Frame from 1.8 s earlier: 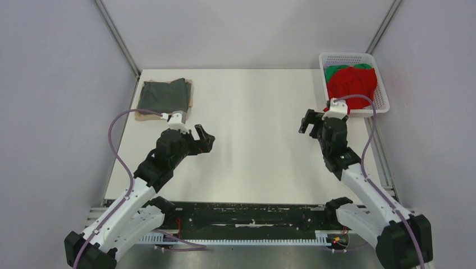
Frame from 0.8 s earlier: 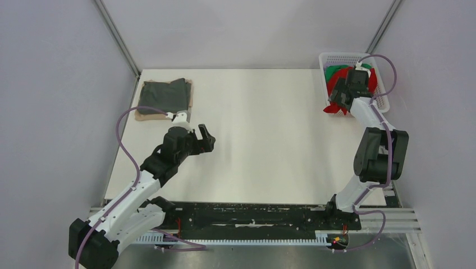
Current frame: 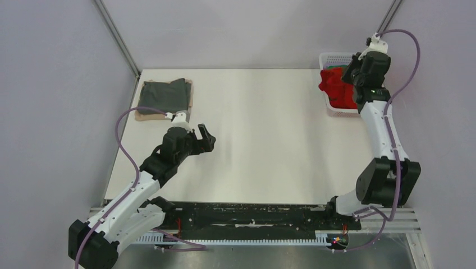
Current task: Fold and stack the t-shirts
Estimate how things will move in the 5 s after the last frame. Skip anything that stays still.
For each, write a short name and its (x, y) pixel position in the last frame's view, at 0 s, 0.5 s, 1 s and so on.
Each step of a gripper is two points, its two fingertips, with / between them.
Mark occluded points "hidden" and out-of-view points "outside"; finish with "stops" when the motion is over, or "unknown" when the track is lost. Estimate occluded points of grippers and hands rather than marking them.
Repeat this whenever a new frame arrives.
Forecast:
red t-shirt: (344, 88) (279, 98) (241, 113) (247, 131) (254, 138) (254, 138) (255, 137) (253, 131) (245, 119) (248, 130) (253, 152)
robot's left gripper: (195, 140)/(214, 138) (197, 140)/(216, 138) (190, 139)/(209, 135) (193, 142)/(212, 137) (203, 159)/(220, 154) (207, 164)/(219, 161) (217, 158)/(217, 158) (206, 138)/(206, 138) (176, 90)/(176, 90) (134, 88)/(134, 88) (166, 138)/(185, 128)
robot's right gripper: (346, 69)/(346, 69) (287, 34)/(288, 34) (243, 48)/(243, 47) (293, 137)/(315, 132) (282, 134)/(303, 127) (258, 114)/(276, 106) (259, 120)/(271, 114) (268, 119)/(269, 119) (301, 78)/(302, 78) (364, 76)/(364, 76) (312, 130)/(335, 130)

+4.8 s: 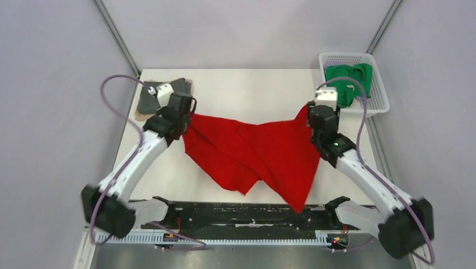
red t-shirt: (257, 152) (245, 152) (245, 152) (245, 152) (245, 152) (245, 152) (245, 152) (242, 149) (236, 145) (230, 141) (227, 130)
robot's left gripper: (175, 119)/(180, 117) (173, 130)/(193, 119) (193, 134)/(212, 126) (215, 102)/(234, 99) (218, 111)/(231, 110) (225, 108)/(228, 108) (214, 116)/(214, 116) (202, 117)/(202, 117) (196, 121)/(196, 121) (180, 94)/(180, 94) (126, 60)/(126, 60)
robot's right gripper: (317, 113)/(332, 113) (300, 130)/(322, 130) (267, 199)/(279, 183) (272, 204)/(285, 187) (271, 203)/(284, 187) (271, 203)/(285, 187) (272, 196)/(287, 184) (282, 190)/(297, 182) (286, 185)/(286, 185) (302, 133)/(302, 133) (343, 96)/(343, 96)

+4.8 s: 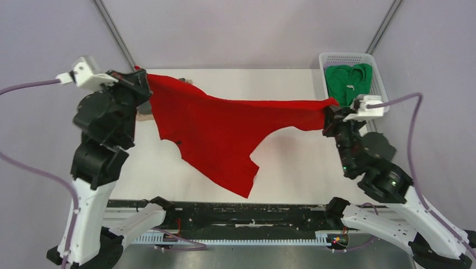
red t-shirt: (225, 129) (231, 132) (220, 140) (241, 157) (248, 159) (248, 158) (248, 158) (248, 158) (248, 158) (248, 155) (248, 146)
robot's left gripper: (143, 69)/(143, 69) (79, 60)/(79, 60) (126, 33)/(126, 33) (200, 92)/(200, 92) (198, 72)/(216, 68) (208, 97)/(226, 92) (224, 94)/(240, 89) (214, 104)/(231, 100) (203, 112)/(222, 108) (205, 117)/(223, 113) (207, 103)/(224, 98)
robot's right gripper: (328, 103)/(328, 103) (357, 95)/(357, 95) (343, 94)/(343, 94) (309, 115)/(310, 115) (297, 90)/(317, 89) (284, 129)/(303, 127) (284, 132)/(303, 130) (286, 131)/(306, 129) (286, 129)/(305, 127) (286, 131)/(306, 130) (285, 119)/(304, 119)

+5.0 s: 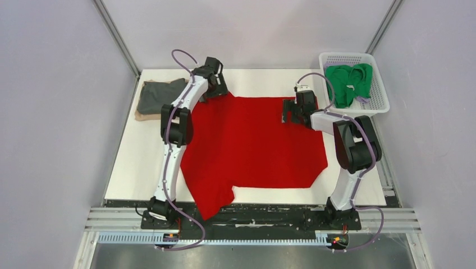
red t-shirt: (248, 146) (247, 137) (247, 135) (247, 135) (246, 135) (244, 133) (245, 134) (245, 134) (245, 134) (248, 136) (248, 136)
robot's left gripper: (207, 102)/(223, 97) (210, 92)/(225, 86) (207, 110)/(226, 106) (196, 151)/(215, 145) stops
robot's right gripper: (285, 118)/(304, 118) (288, 107)/(307, 108) (301, 138)/(322, 141) (310, 163)/(317, 164) (303, 158)/(303, 158) (279, 137)/(290, 137) (285, 144)/(302, 143) (287, 148)/(294, 148) (299, 153)/(299, 153) (321, 177)/(329, 176) (308, 156)/(331, 157)

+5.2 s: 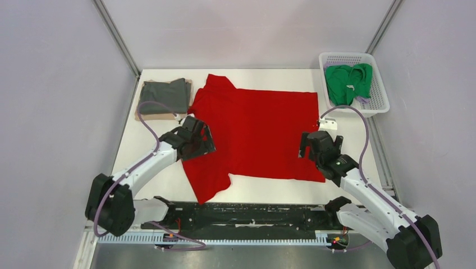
red t-shirt: (248, 136) (248, 136) (248, 136) (248, 136) (248, 137) (248, 139) (248, 139) (248, 139) (248, 137) (250, 131) (250, 125)
robot's left gripper: (193, 156)/(213, 149) (192, 198)/(210, 193) (194, 202)/(207, 198) (202, 200)/(206, 199) (205, 199)/(205, 199) (202, 207)/(202, 207) (201, 207)/(201, 207) (203, 205)/(203, 205) (210, 184)/(210, 184) (209, 148)/(209, 148) (211, 124)/(211, 124)
robot's right gripper: (305, 148)/(327, 150) (309, 149)/(331, 153) (310, 146)/(333, 151) (311, 146)/(333, 151) (315, 162)/(336, 170) (318, 168)/(334, 176) (321, 174)/(332, 180) (323, 175)/(325, 176) (323, 170)/(323, 170) (319, 152)/(319, 152) (322, 138)/(322, 138)

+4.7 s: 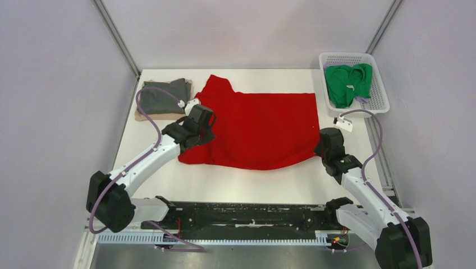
red t-shirt: (251, 128) (249, 123) (249, 122) (250, 122) (250, 122) (250, 122) (250, 122) (250, 122) (247, 130) (248, 139) (250, 144)
robot's left gripper: (210, 136)/(210, 136) (211, 119)/(211, 119) (207, 107)/(218, 106) (197, 109)/(217, 107) (211, 136)/(228, 130) (224, 123)/(240, 117) (222, 116)/(239, 110) (201, 141)/(219, 135) (188, 158)/(206, 150) (186, 184)/(205, 174) (185, 185)/(204, 175)
robot's right gripper: (321, 144)/(321, 144) (322, 133)/(322, 133) (323, 129)/(325, 130) (313, 119)/(333, 127) (291, 136)/(310, 138) (293, 136)/(312, 139) (291, 138)/(310, 140) (278, 142)/(298, 140) (282, 153)/(301, 150) (285, 167)/(304, 164) (287, 173)/(306, 172)

